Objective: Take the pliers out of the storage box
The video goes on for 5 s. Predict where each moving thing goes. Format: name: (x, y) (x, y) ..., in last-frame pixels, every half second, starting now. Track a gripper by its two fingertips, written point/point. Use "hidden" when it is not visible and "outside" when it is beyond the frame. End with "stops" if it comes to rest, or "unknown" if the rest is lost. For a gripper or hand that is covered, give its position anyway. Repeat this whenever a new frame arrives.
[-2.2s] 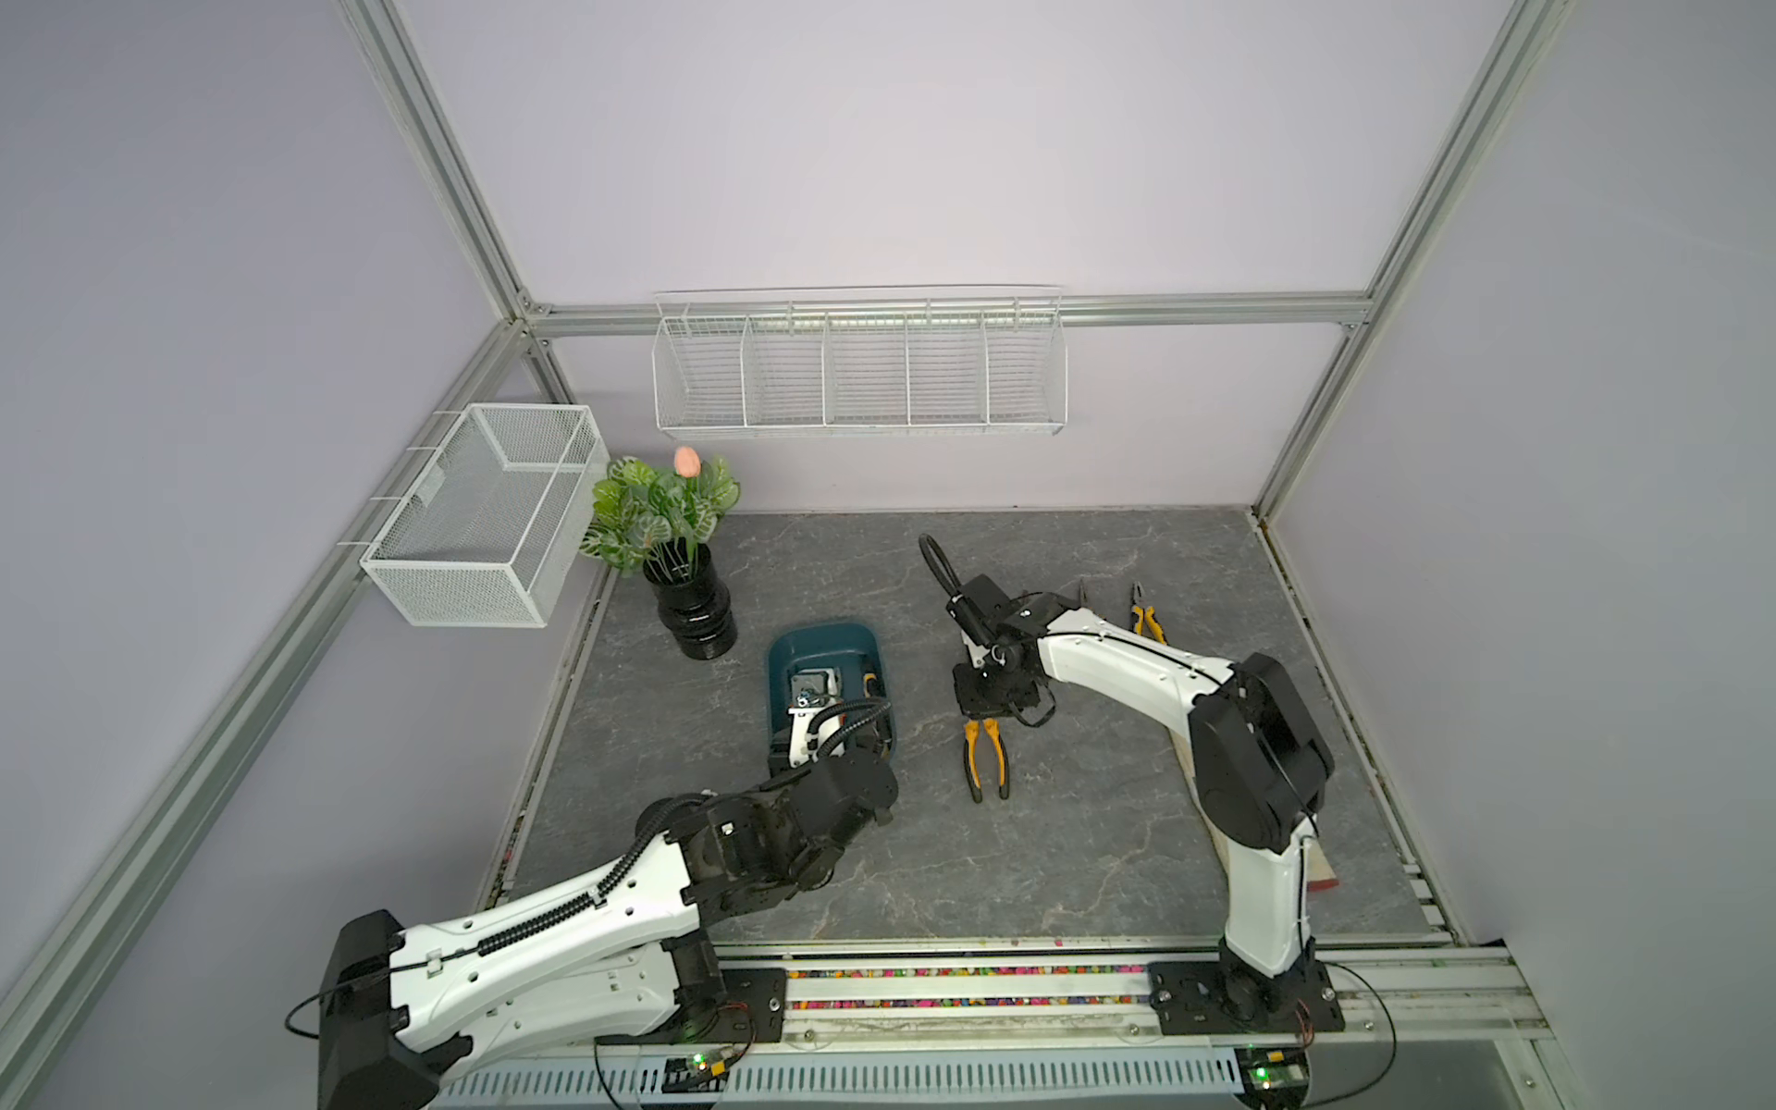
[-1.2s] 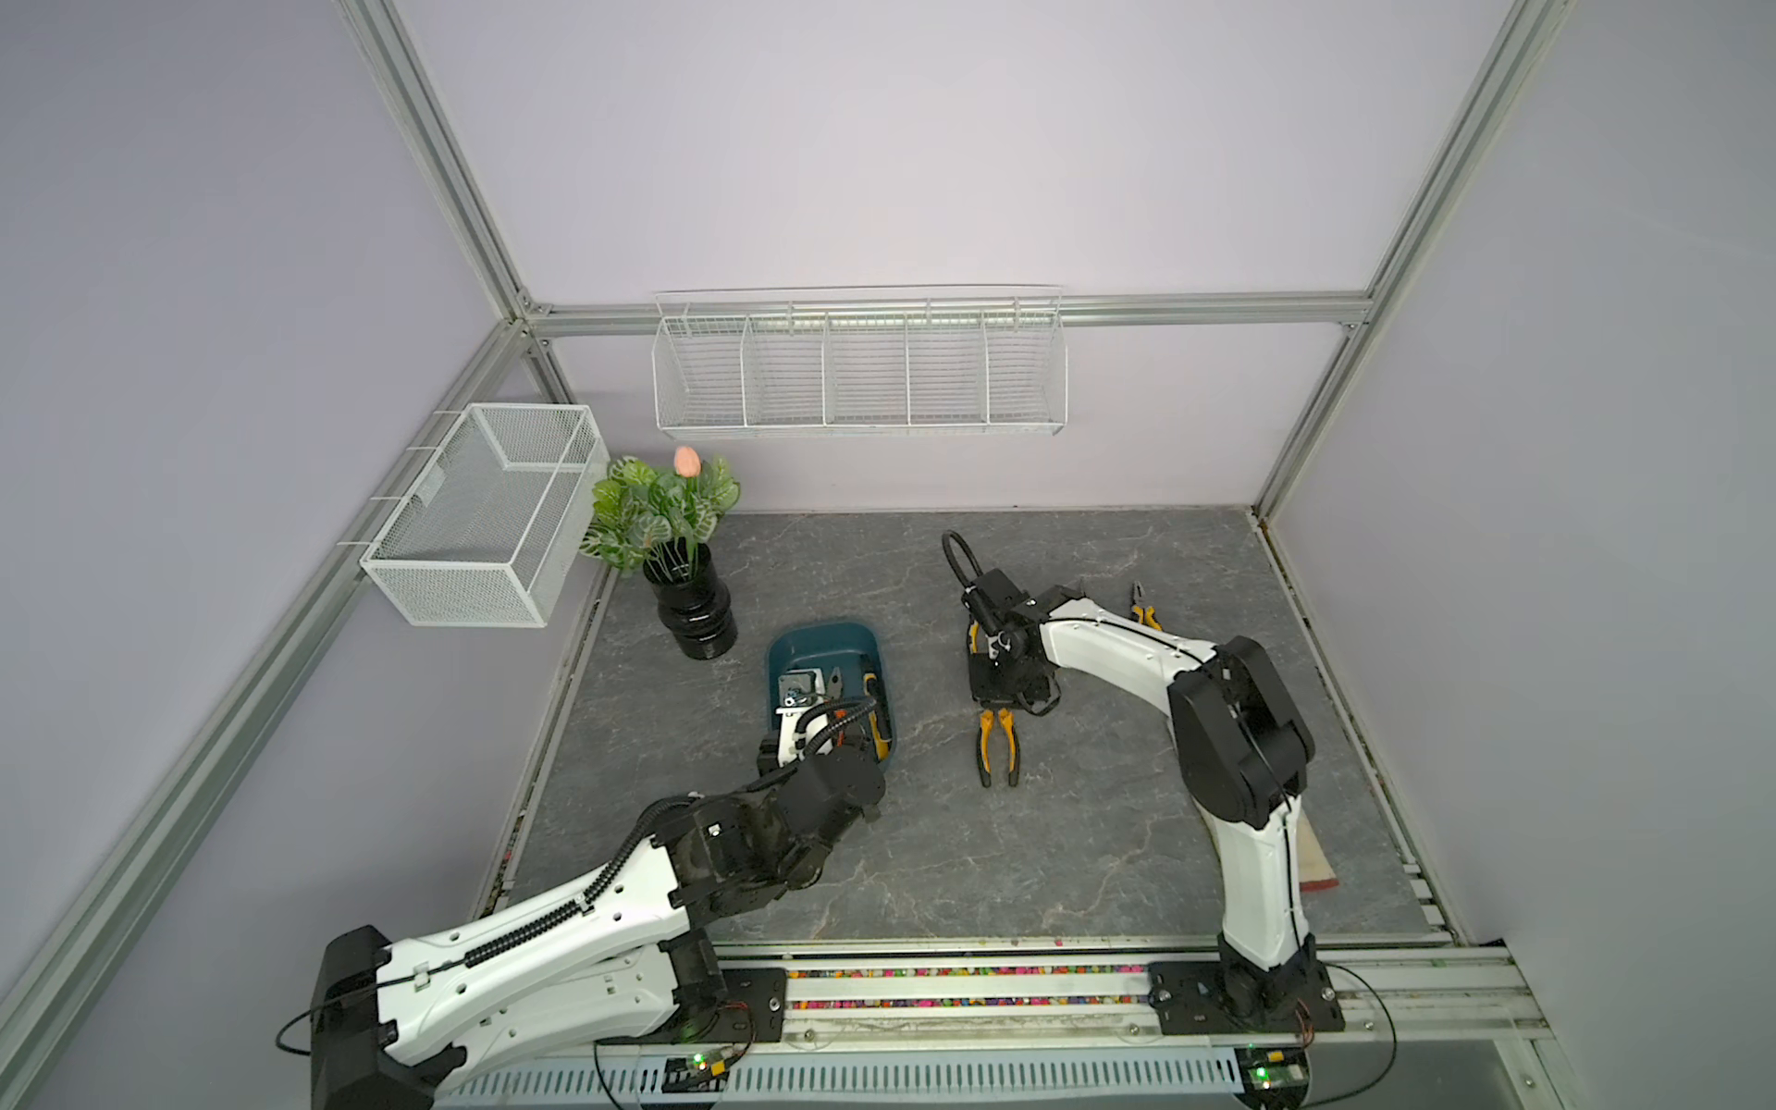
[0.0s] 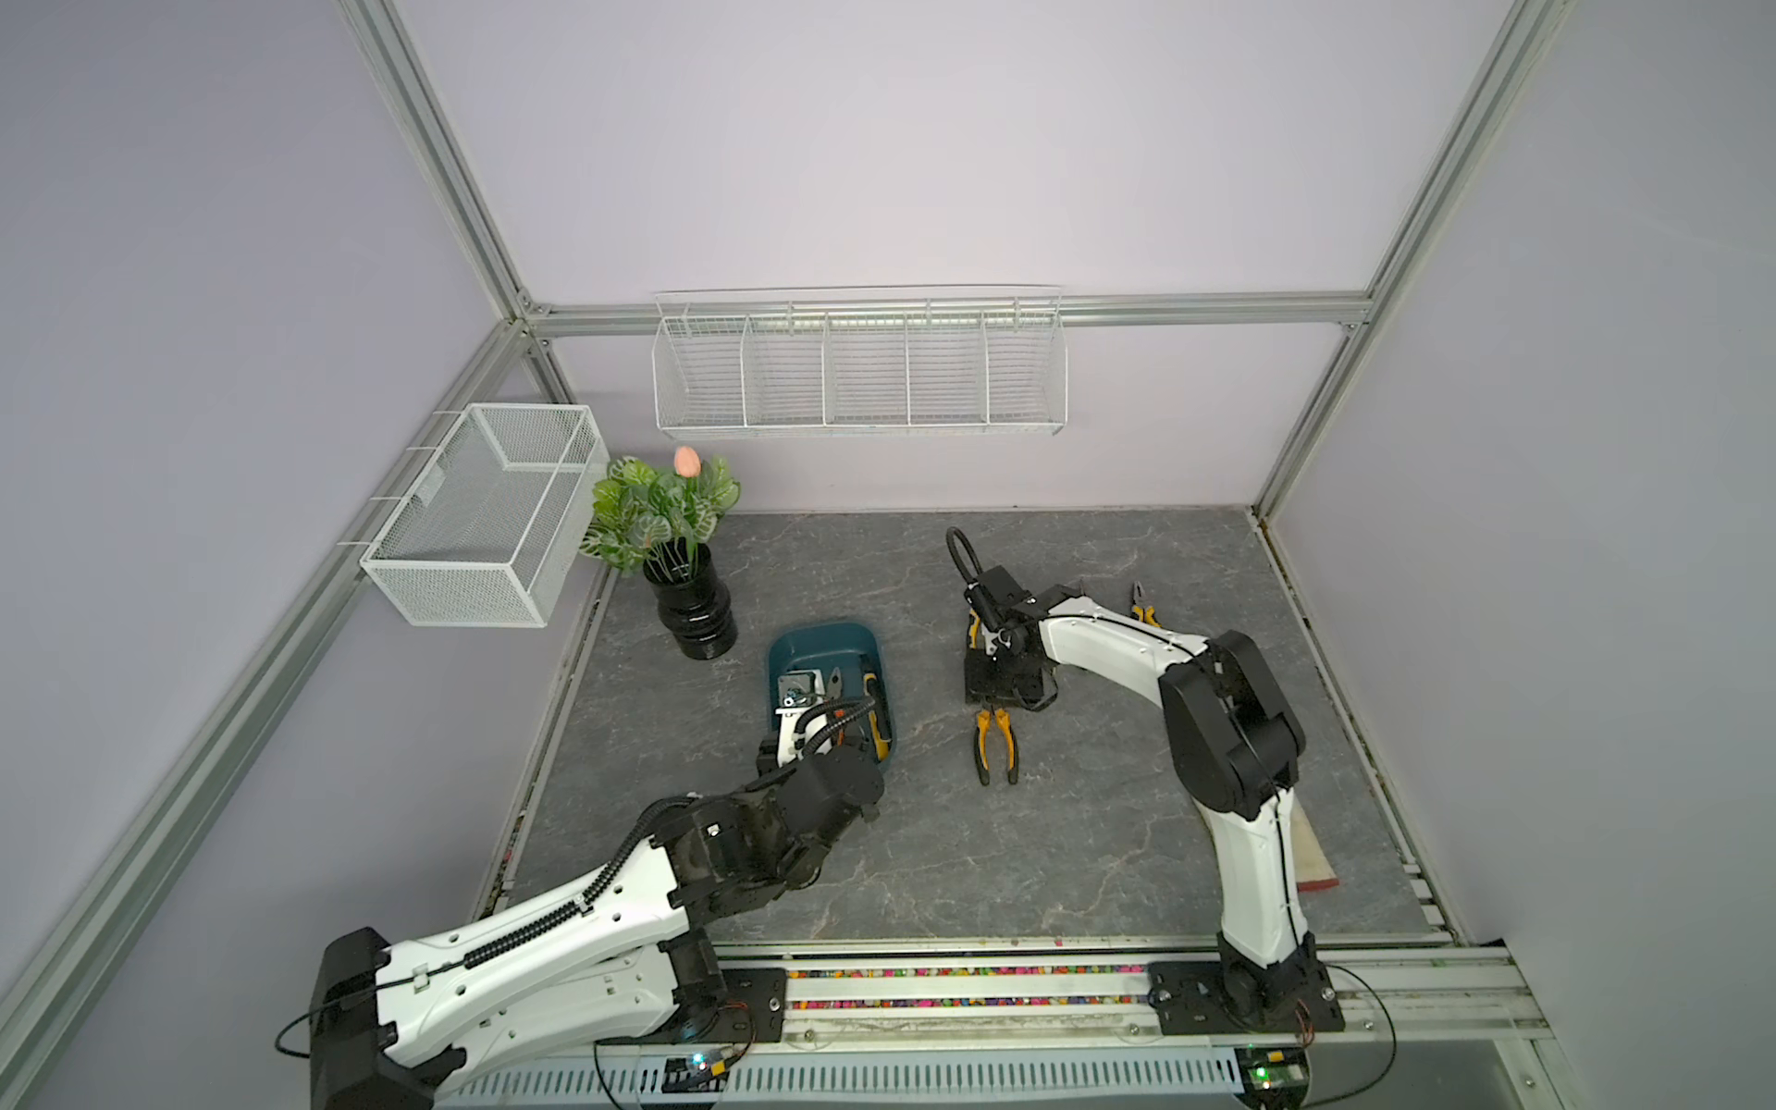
robot's left gripper: (806, 723)/(856, 722) (804, 732)/(853, 730) (799, 731)/(840, 718) (826, 736)/(857, 726) (838, 732)/(845, 730) (850, 716)/(856, 714) (857, 728)/(876, 721) (833, 690)/(863, 685) (815, 707)/(832, 705) stops
robot's right gripper: (969, 700)/(1002, 702) (992, 643)/(1042, 642) (1042, 724)/(1091, 723) (1043, 739)/(1091, 738) (1045, 749)/(1090, 749) stops

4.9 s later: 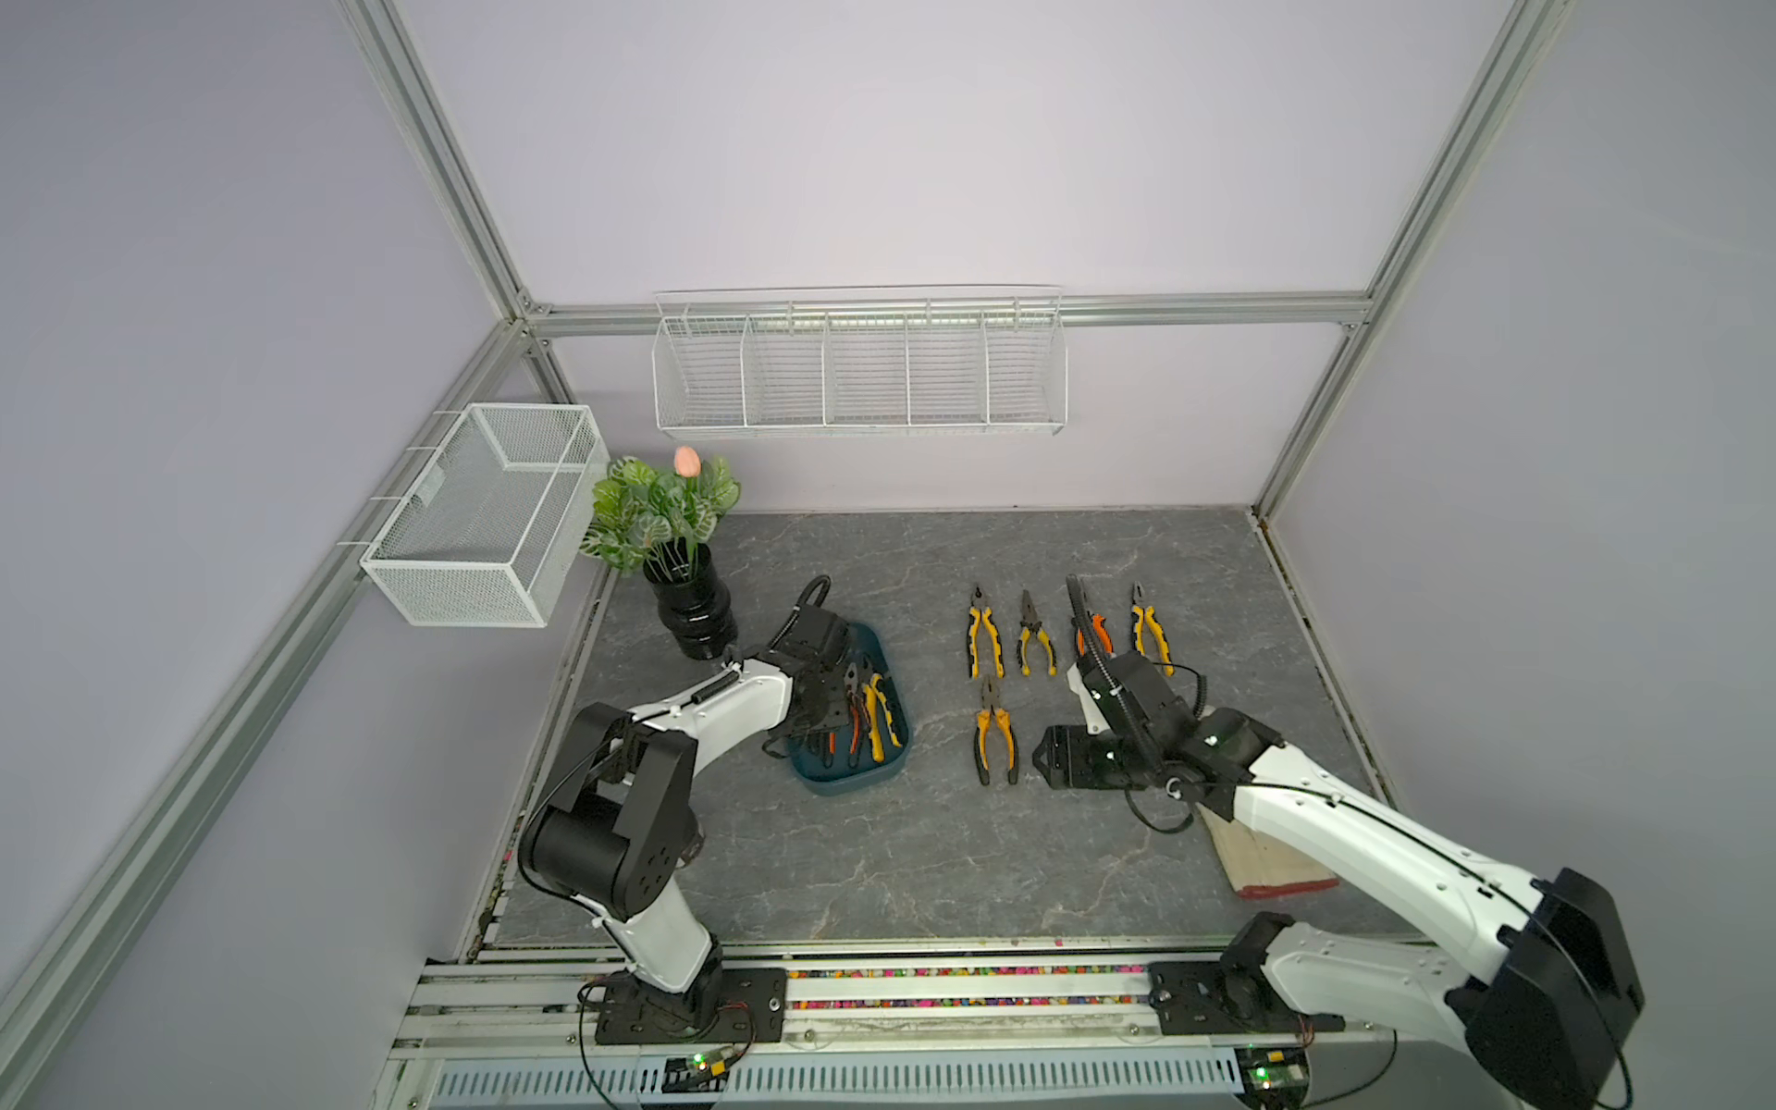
red and black long-nose pliers: (824, 719) (827, 718) (833, 715) (858, 711) (916, 716) (920, 712) (916, 706) (920, 718) (927, 726) stops
robot's left gripper: (809, 718)/(828, 716) (819, 718)/(828, 717) (818, 717)/(824, 716) (874, 708)/(880, 710) (891, 726)/(897, 729) (895, 717)/(902, 720) (894, 717)/(902, 720) (913, 729)/(920, 732) stops
robot's right gripper: (1035, 758)/(1080, 758) (1035, 758)/(1079, 758) (1031, 760)/(1075, 760) (997, 735)/(1042, 731) (937, 652)/(984, 649) (921, 652)/(969, 653) (951, 677)/(990, 676) (916, 683)/(943, 677) (903, 692)/(933, 685) stops

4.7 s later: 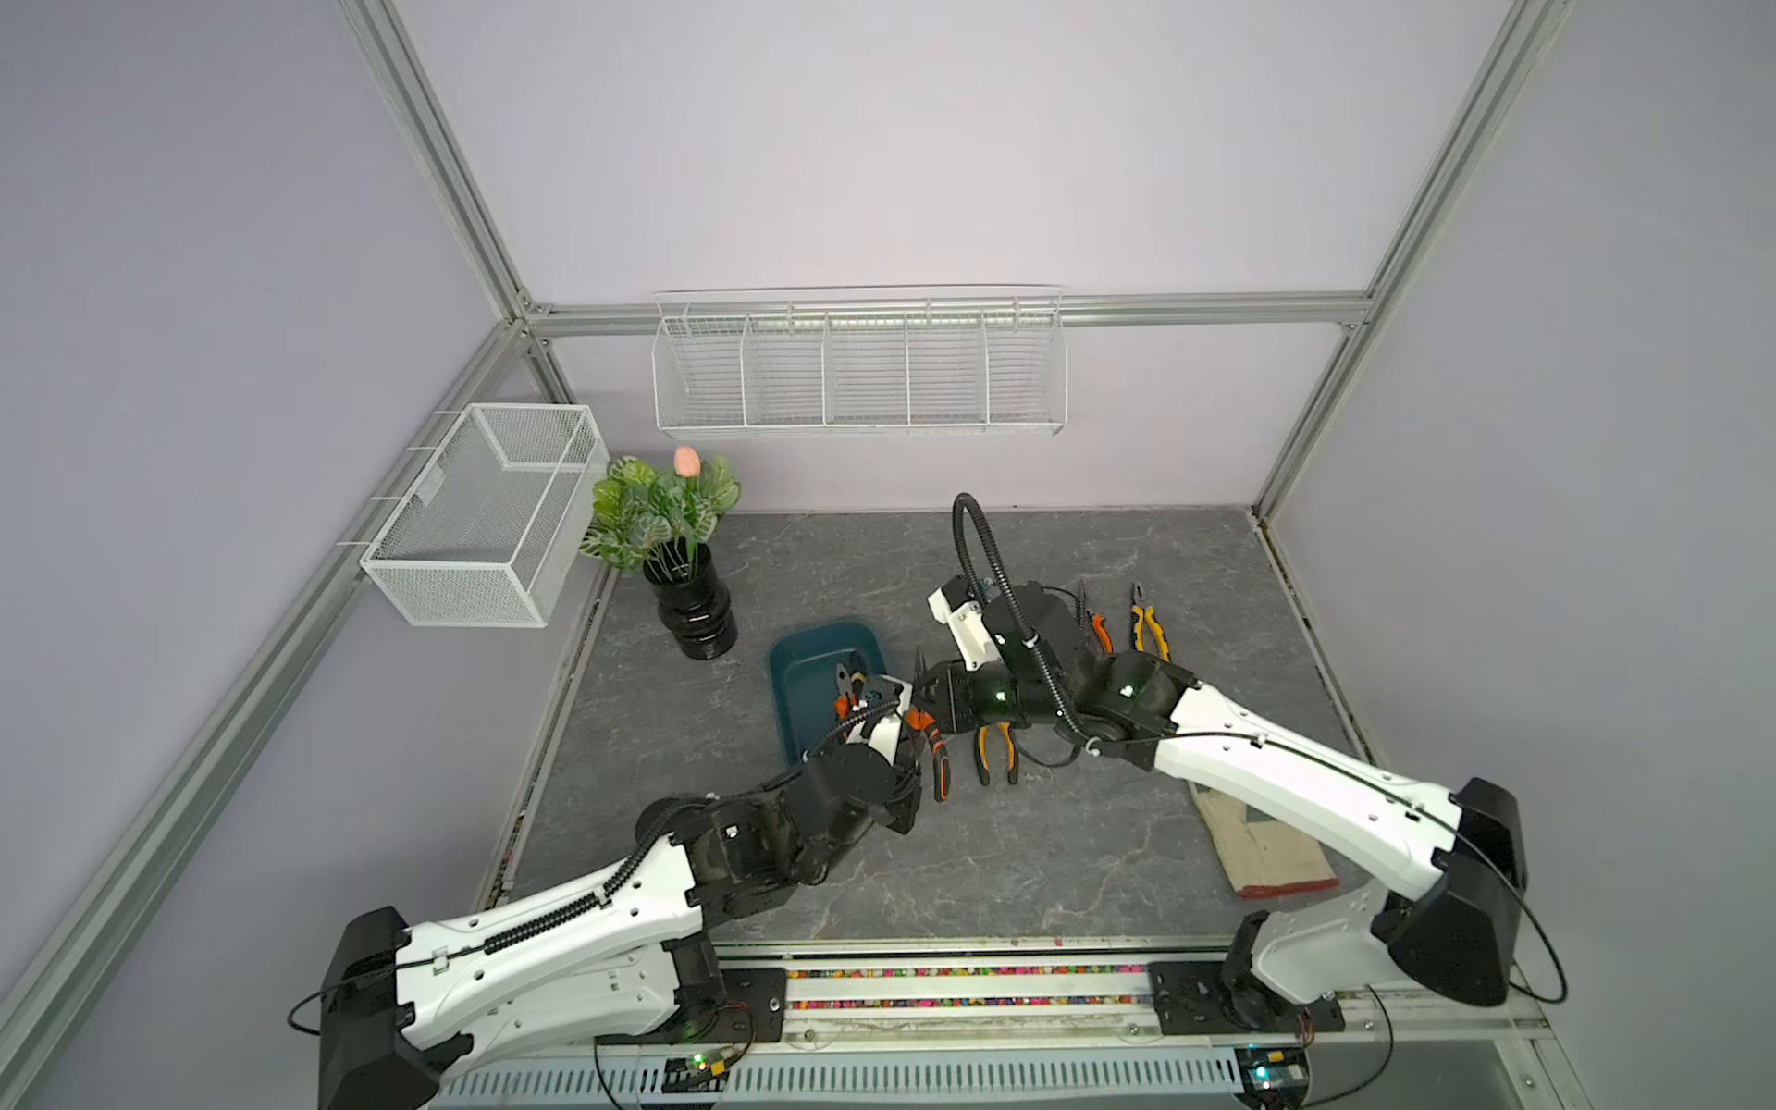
red and black long-nose pliers: (927, 727) (943, 713) (952, 697) (941, 691) (942, 696) stops
robot's right gripper: (908, 692)/(912, 691) (931, 675)/(935, 674) (940, 656)/(944, 655) (932, 650)/(936, 649) (931, 656)/(935, 655) stops

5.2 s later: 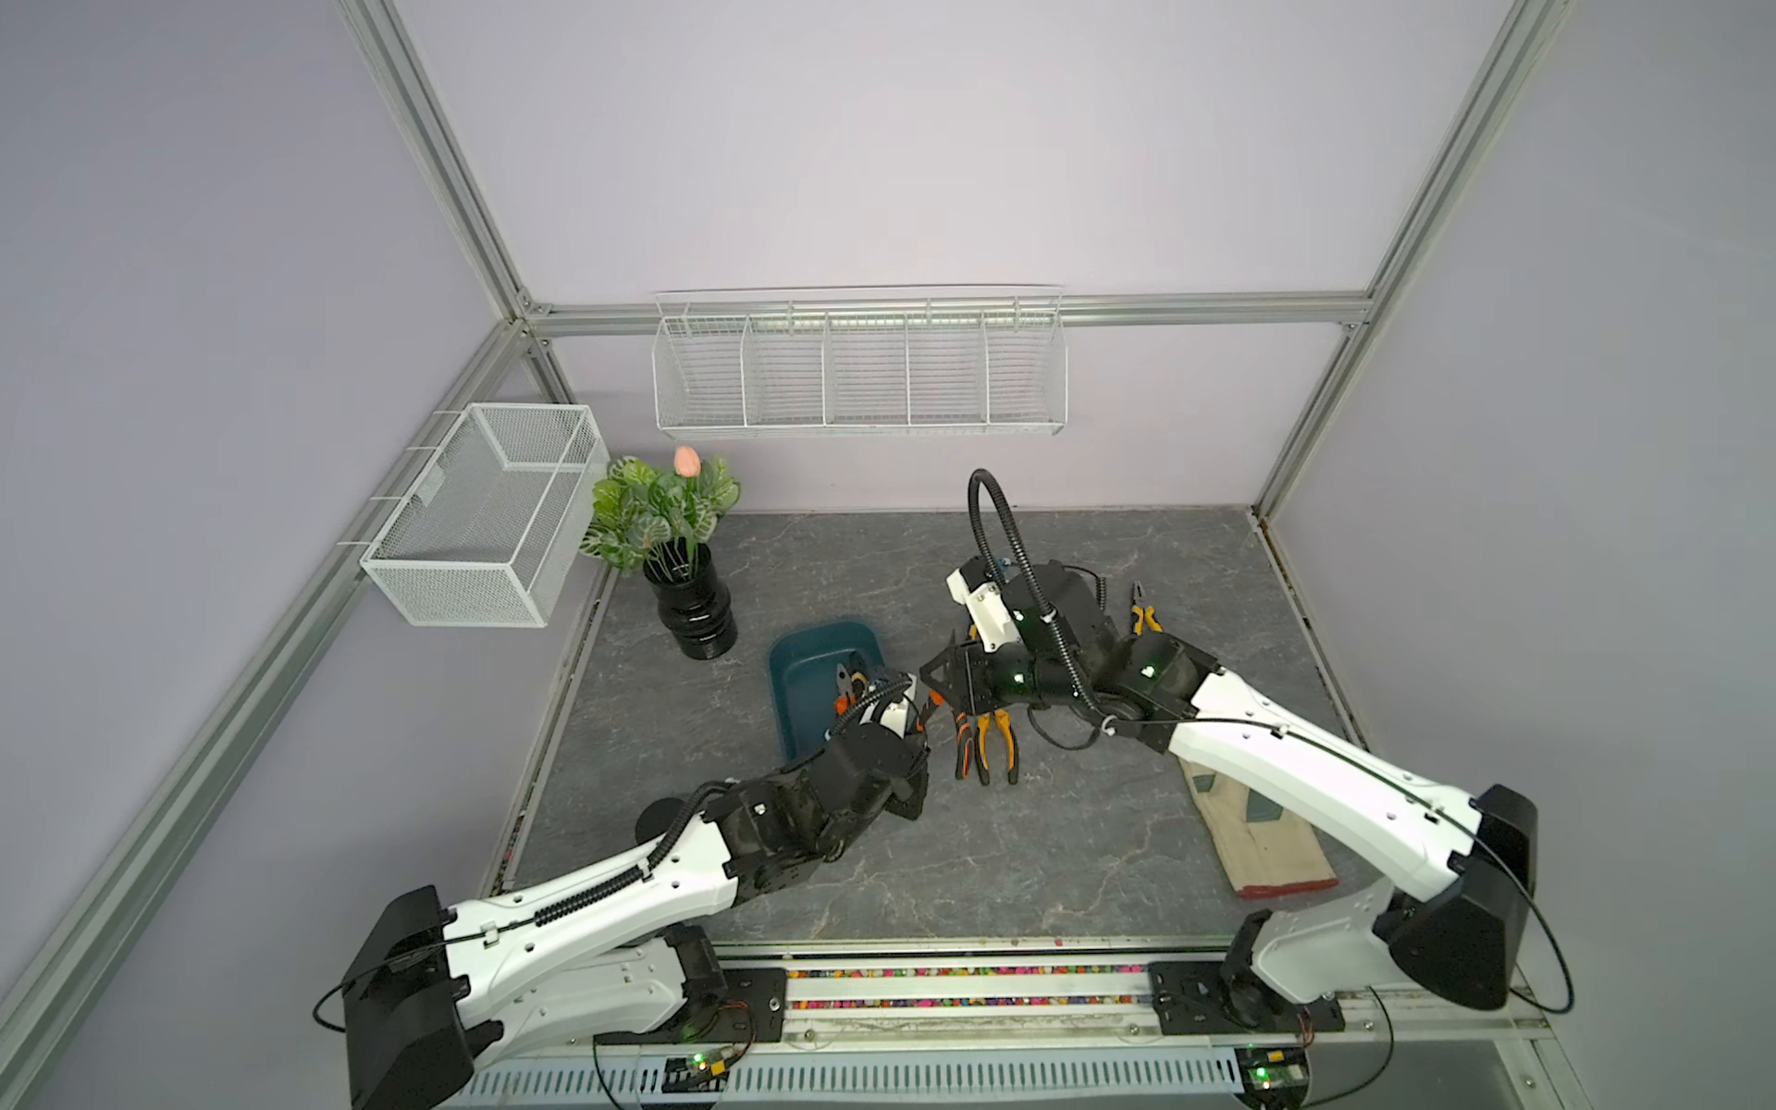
red and black long-nose pliers: (941, 708) (907, 702) (910, 691) (912, 691) (938, 673) (973, 679) (1005, 711) (1036, 742) (1055, 746) stops
robot's left gripper: (914, 734)/(922, 737) (873, 727)/(881, 729) (868, 719)/(876, 720) (866, 722)/(874, 722) (856, 720)/(894, 723) (817, 723)/(872, 726) stops
robot's right gripper: (921, 674)/(943, 669) (927, 642)/(968, 642) (927, 648)/(959, 656) (924, 651)/(943, 657) (940, 649)/(950, 651) (1104, 600)/(1115, 601) (1055, 712)/(1064, 712) (1035, 711)/(1044, 710) (1043, 704)/(1051, 704) (1041, 703)/(1049, 703) (1029, 699)/(1054, 700)

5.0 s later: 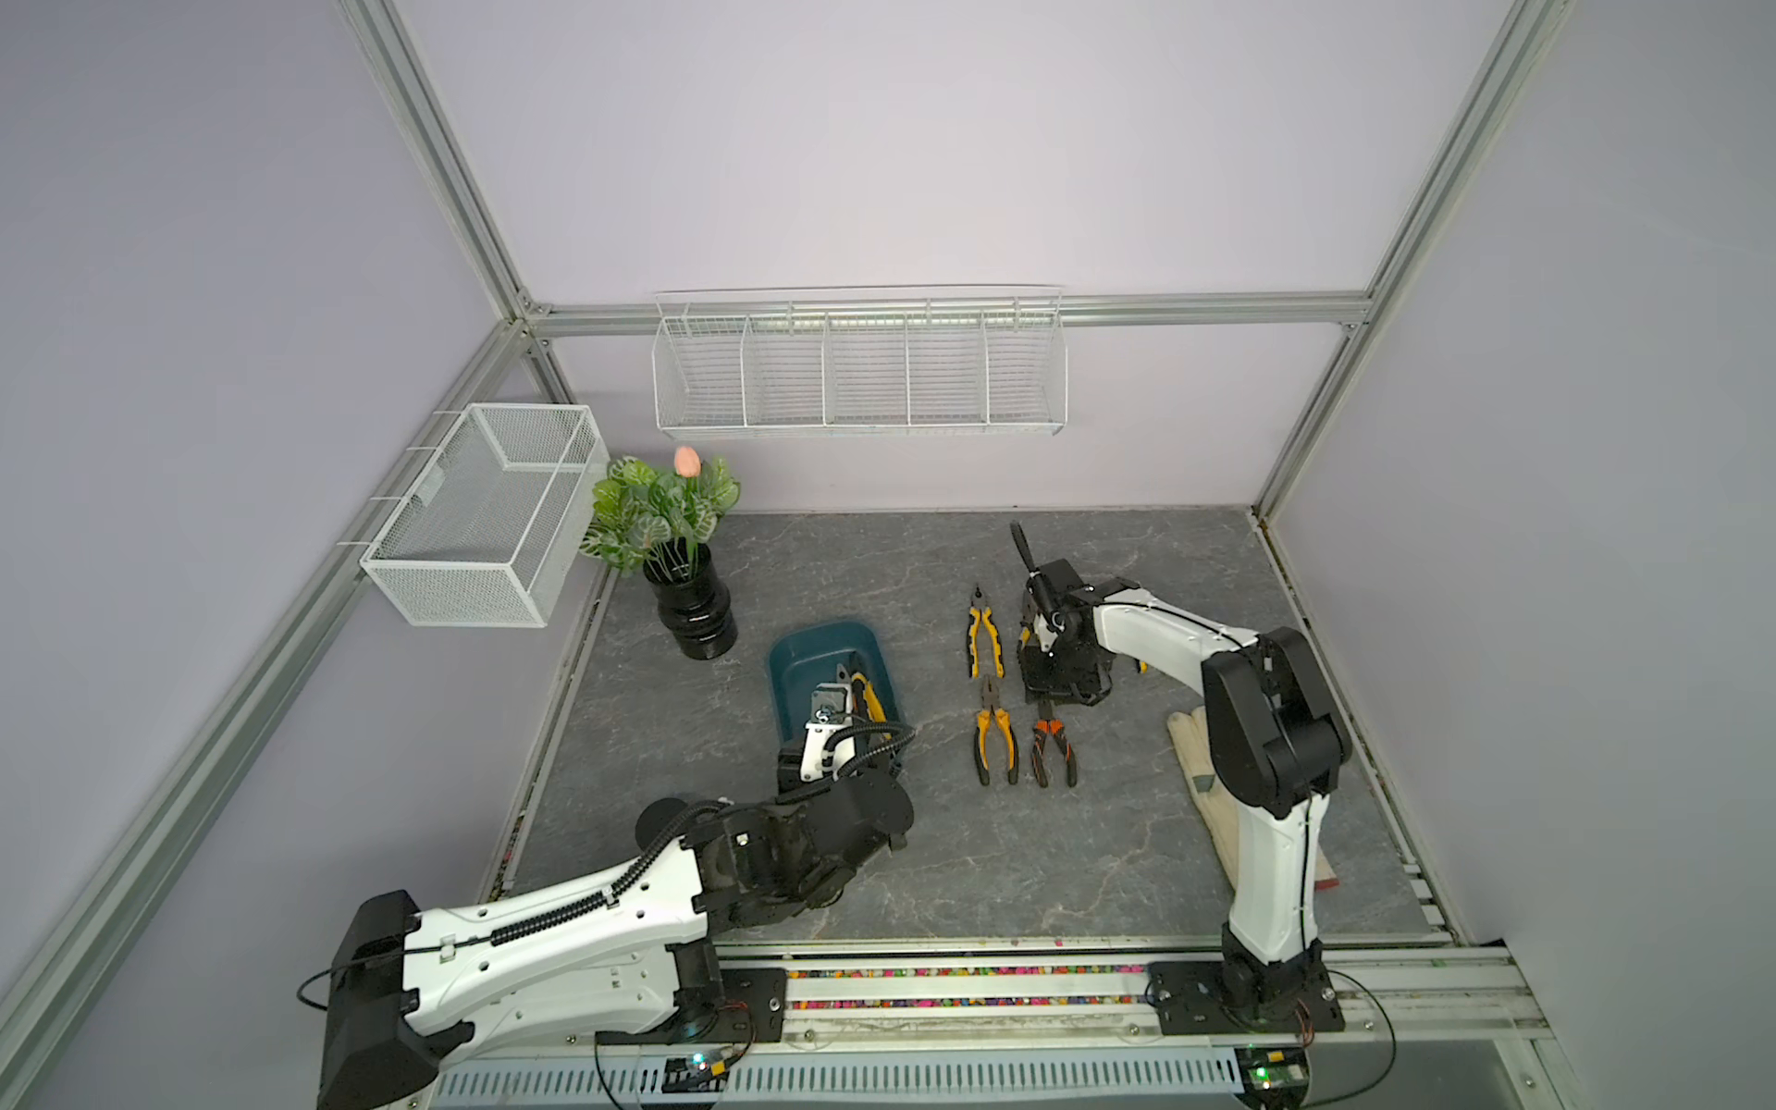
yellow-handled pliers: (863, 697) (863, 697) hidden hidden hidden (889, 712) (893, 724) (870, 724) stops
robot's left gripper: (821, 730)/(874, 734) (797, 738)/(847, 735) (849, 729)/(891, 728) (843, 737)/(872, 736) (842, 734)/(848, 734) (862, 721)/(869, 723) (854, 735)/(861, 737) (825, 755)/(832, 757) stops
robot's right gripper: (1029, 699)/(1054, 700) (1033, 660)/(1067, 662) (1054, 709)/(1089, 710) (1059, 711)/(1093, 711) (1058, 714)/(1092, 714) (985, 678)/(1020, 673) (911, 671)/(946, 666) (897, 681)/(933, 680) (852, 650)/(890, 655) (858, 657)/(898, 663) (847, 673)/(867, 677)

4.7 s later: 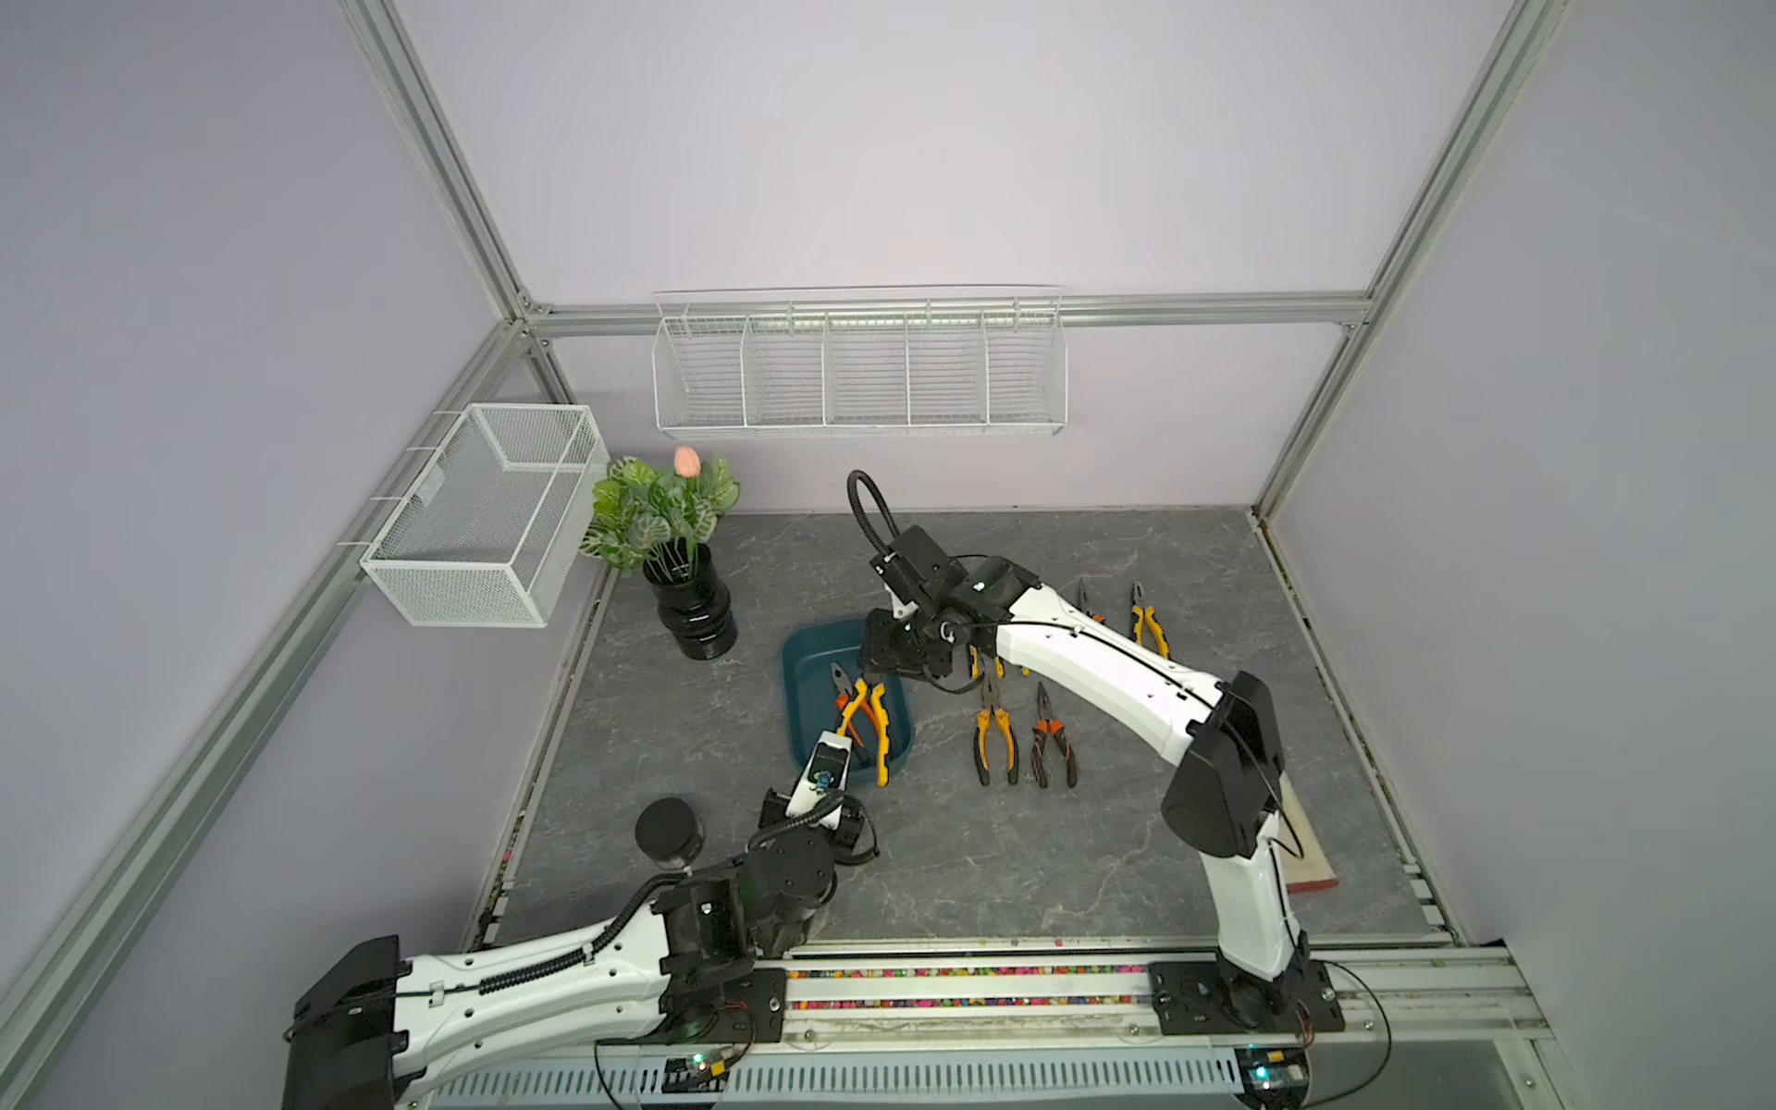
yellow-handled pliers: (866, 716) (866, 721) (866, 725) (892, 725) (1022, 733) (1104, 753) stops
robot's left gripper: (832, 744)/(840, 746) (826, 744)/(834, 746) (818, 734)/(855, 745) (806, 731)/(848, 741) (789, 735)/(831, 743) (790, 737)/(833, 744) (795, 733)/(838, 740) (796, 733)/(838, 740) (794, 735)/(837, 742) (794, 731)/(845, 740) (821, 711)/(858, 712)
robot's right gripper: (859, 662)/(890, 667) (845, 670)/(864, 674) (852, 678)/(868, 680) (870, 667)/(886, 667) (1016, 664)/(1033, 663) (1118, 714)/(1134, 716) (1093, 711)/(1107, 712) (1093, 703)/(1106, 703) (1091, 705)/(1105, 706) (1079, 698)/(1111, 700) (1079, 672)/(1115, 673)

